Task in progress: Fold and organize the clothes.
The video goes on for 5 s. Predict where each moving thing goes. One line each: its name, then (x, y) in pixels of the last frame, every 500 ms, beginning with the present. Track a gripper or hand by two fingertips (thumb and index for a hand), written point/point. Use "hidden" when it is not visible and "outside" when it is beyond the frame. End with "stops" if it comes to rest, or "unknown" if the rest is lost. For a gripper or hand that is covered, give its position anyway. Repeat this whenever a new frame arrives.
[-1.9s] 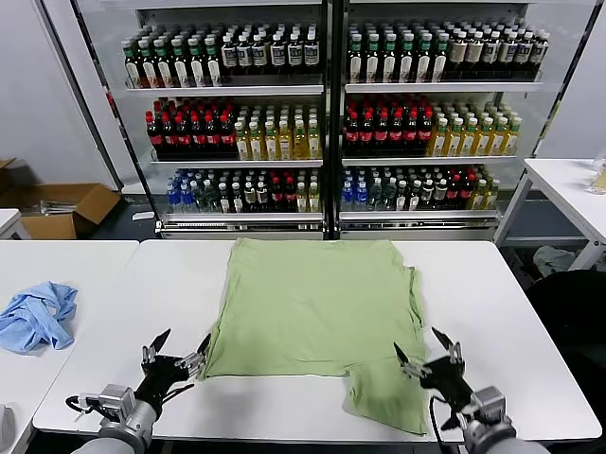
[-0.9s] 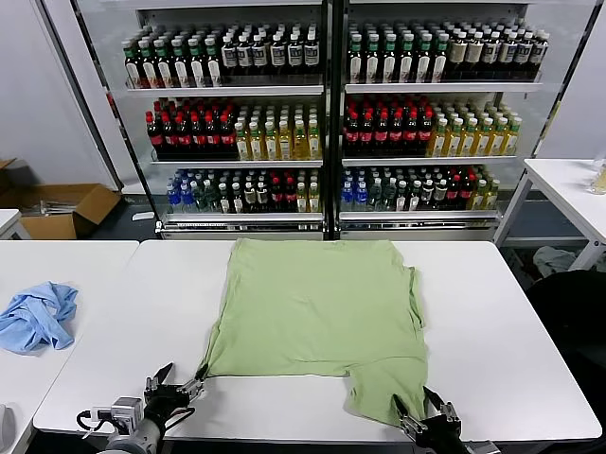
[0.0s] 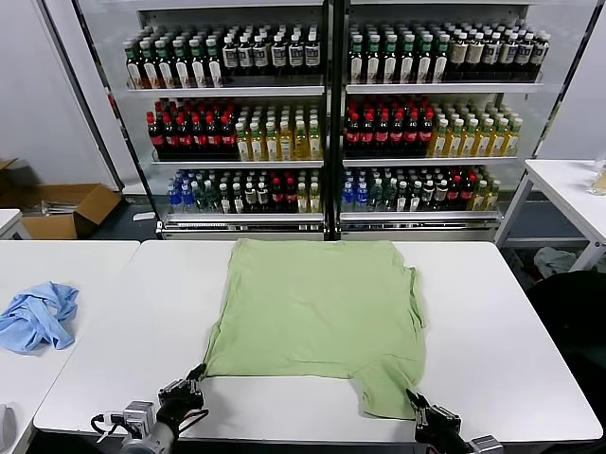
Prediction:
light green shirt: (323, 317) (324, 324) (325, 326) (325, 327) (326, 327) (327, 328) (319, 332) (315, 313) (314, 304) stops
robot's left gripper: (204, 368)/(206, 368) (191, 373)/(193, 373) (188, 380)/(193, 380) (191, 370)/(219, 370) (201, 378)/(220, 378) (216, 383)/(218, 383) (194, 385)/(196, 386) (193, 349)/(196, 349) (206, 313)/(208, 312) (205, 311)/(215, 311) (197, 322)/(226, 322)
robot's right gripper: (412, 400)/(409, 401) (416, 403)/(413, 404) (418, 401)/(415, 402) (419, 401)/(417, 402) (421, 401)/(419, 402) (422, 400)/(419, 401) (420, 383)/(417, 383) (412, 329)/(409, 330) (399, 317)/(397, 317) (403, 315)/(387, 317) (422, 323)/(388, 327)

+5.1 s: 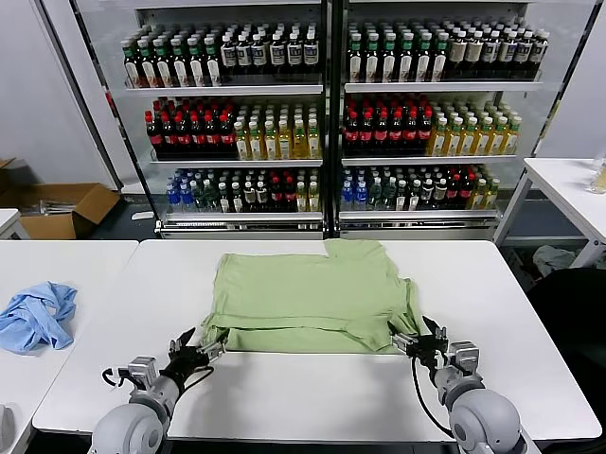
light green shirt: (314, 303) (314, 303) (314, 312) (313, 337) (315, 343) stops
robot's left gripper: (197, 328)/(230, 329) (202, 343)/(220, 343) (208, 354)/(210, 354) (194, 385)/(196, 385) (185, 369)/(209, 373) (182, 313)/(218, 317) (186, 285)/(216, 289) (197, 282)/(225, 286) (204, 283)/(225, 287) (218, 291)/(223, 292) (218, 284)/(220, 285)
robot's right gripper: (422, 326)/(388, 329) (410, 338)/(396, 340) (416, 348)/(413, 348) (423, 379)/(418, 380) (433, 352)/(404, 358) (407, 289)/(373, 292) (389, 254)/(359, 255) (387, 253)/(358, 253) (379, 258)/(360, 257) (370, 261)/(368, 261) (374, 256)/(372, 256)

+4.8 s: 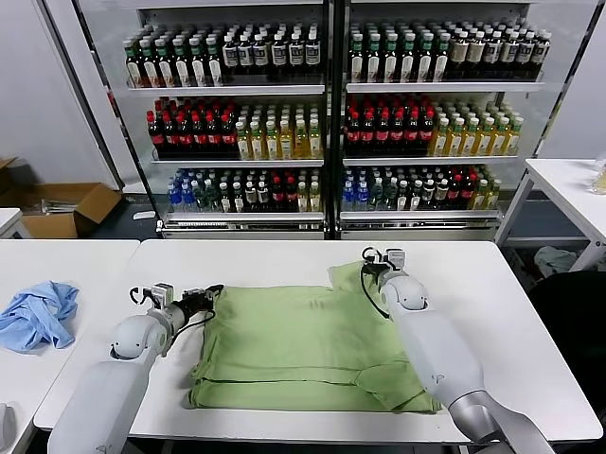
light green shirt: (315, 345) (314, 344) (314, 352) (314, 359) (313, 367) (313, 367) (313, 367) (313, 367) (292, 365) (266, 363) (263, 361)
robot's left gripper: (221, 289)/(223, 289) (210, 282)/(212, 282) (207, 300)/(209, 300) (201, 321)/(202, 321) (199, 340)/(201, 341) (191, 336)/(202, 338) (182, 349)/(216, 348) (192, 359)/(221, 355) (205, 356)/(212, 356) (152, 335)/(155, 335) (136, 322)/(139, 322)
robot's right gripper: (372, 259)/(370, 259) (380, 262)/(378, 262) (398, 288)/(396, 288) (414, 311)/(412, 312) (422, 337)/(420, 337) (433, 343)/(416, 344) (446, 346)/(408, 348) (447, 348)/(408, 350) (447, 348)/(408, 351) (444, 345)/(405, 347) (442, 337)/(403, 340)

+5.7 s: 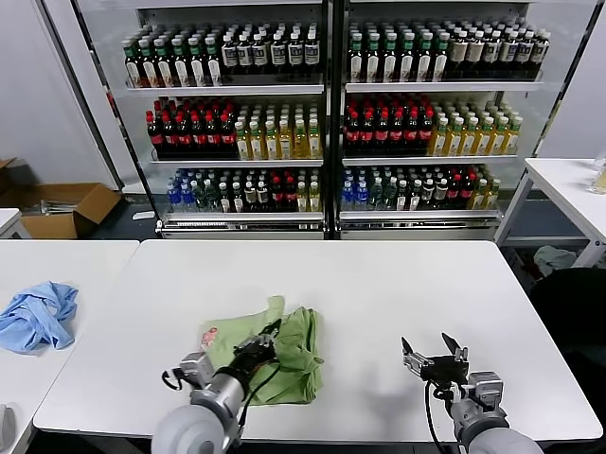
light green shirt: (259, 358) (259, 360) (259, 360) (259, 360) (261, 360) (225, 357) (177, 343) (188, 336) (238, 336) (277, 336) (276, 336)
robot's left gripper: (277, 320)/(279, 320) (293, 319)/(309, 317) (208, 339)/(244, 338) (186, 351)/(218, 349) (210, 351)/(220, 350) (190, 345)/(192, 345) (105, 304)/(107, 303) (229, 305)/(231, 304) (286, 290)/(289, 289) (255, 272)/(277, 268) (193, 281)/(233, 284)
robot's right gripper: (441, 338)/(402, 341) (437, 333)/(398, 337) (431, 331)/(393, 335) (431, 332)/(393, 336) (431, 333)/(392, 337) (431, 328)/(392, 332) (430, 326)/(391, 331) (431, 328)/(392, 333) (433, 326)/(394, 331) (406, 311)/(369, 317) (346, 316)/(314, 320)

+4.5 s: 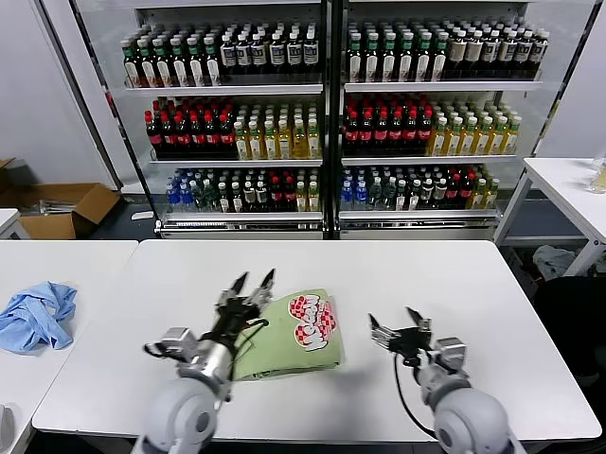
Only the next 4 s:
light green shirt: (277, 336) (276, 336) (275, 336) (279, 335) (300, 336) (321, 337) stops
human hand on the left: outside outside outside outside outside (590, 323)/(560, 310) (598, 318)/(564, 304) (568, 318)/(548, 310) (544, 309)/(530, 300)
robot's left gripper: (255, 272)/(277, 268) (193, 281)/(233, 284) (187, 285)/(228, 291) (184, 283)/(226, 290) (191, 275)/(232, 285) (197, 263)/(237, 279) (195, 265)/(235, 277) (190, 269)/(229, 278) (189, 266)/(228, 274)
robot's right gripper: (406, 311)/(369, 317) (346, 316)/(314, 320) (331, 321)/(317, 321) (326, 314)/(324, 315) (367, 313)/(365, 313) (389, 309)/(372, 313) (411, 285)/(376, 294) (431, 268)/(396, 276) (436, 256)/(400, 266)

